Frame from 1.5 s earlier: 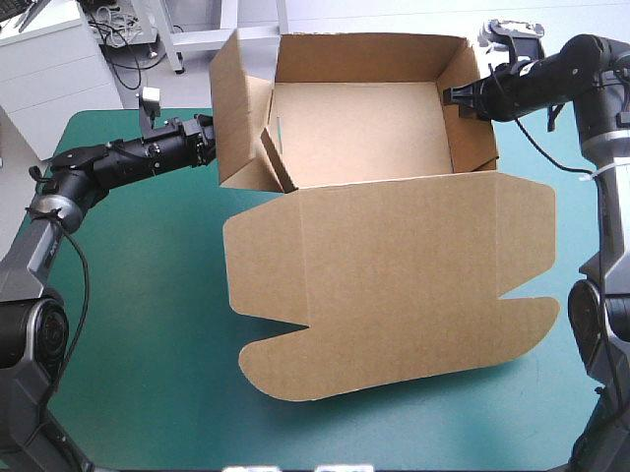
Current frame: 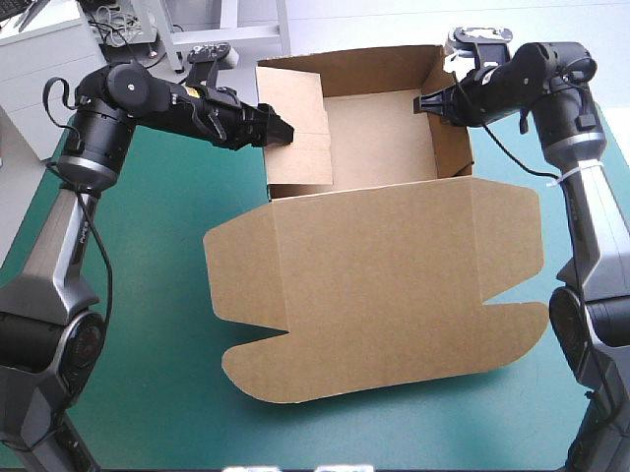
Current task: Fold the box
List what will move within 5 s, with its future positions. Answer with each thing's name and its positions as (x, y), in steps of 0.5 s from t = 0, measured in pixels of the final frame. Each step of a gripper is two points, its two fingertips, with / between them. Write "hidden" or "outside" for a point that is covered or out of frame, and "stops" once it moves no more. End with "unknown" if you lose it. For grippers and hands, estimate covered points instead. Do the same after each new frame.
brown cardboard box: (373, 230) (356, 236) (356, 251) (356, 263) (349, 271) (349, 274) stops
left gripper: (292, 138)/(291, 129) (285, 151)/(271, 149) (279, 165)/(261, 168) (275, 177)/(262, 178) (271, 183)/(260, 184) (279, 184)/(261, 184) (286, 184)/(262, 184) (282, 191)/(254, 187) (231, 220)/(212, 200) (176, 267)/(167, 232) (136, 334)/(134, 290)
right gripper: (443, 122)/(455, 122) (428, 136)/(440, 136) (422, 153)/(433, 153) (419, 167)/(429, 167) (412, 178)/(425, 178) (406, 180)/(426, 178) (399, 182)/(427, 179) (396, 178)/(431, 173) (408, 152)/(443, 147) (410, 145)/(445, 140) (396, 171)/(432, 166)

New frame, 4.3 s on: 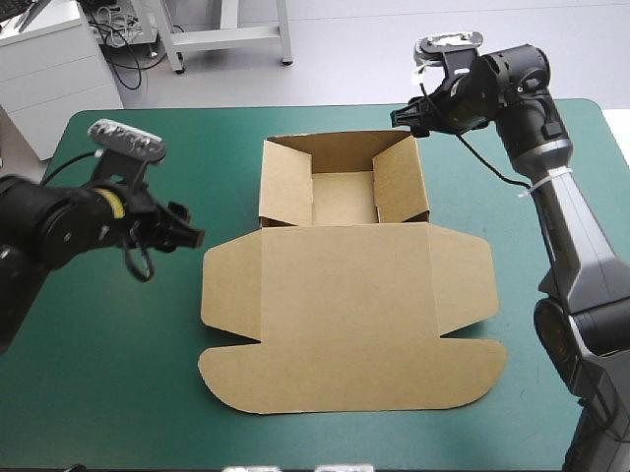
brown cardboard box: (348, 278) (348, 278) (348, 278) (362, 274) (422, 262) (483, 260) (525, 259) stops
left gripper: (199, 239)/(185, 208) (140, 313)/(138, 270) (129, 367)/(127, 321) (128, 369)/(125, 323) (128, 369)/(125, 323) (128, 369)/(125, 323) (128, 369)/(125, 323) (128, 369)/(125, 323) (122, 365)/(116, 318) (108, 354)/(95, 308) (113, 351)/(91, 315)
right gripper: (415, 136)/(451, 130) (400, 162)/(436, 156) (390, 187)/(427, 182) (424, 184)/(434, 183) (484, 174)/(494, 175) (568, 190)/(578, 192) (624, 202)/(628, 204) (619, 193)/(628, 200) (583, 176)/(594, 177) (496, 166)/(505, 147) (467, 232)/(475, 194)

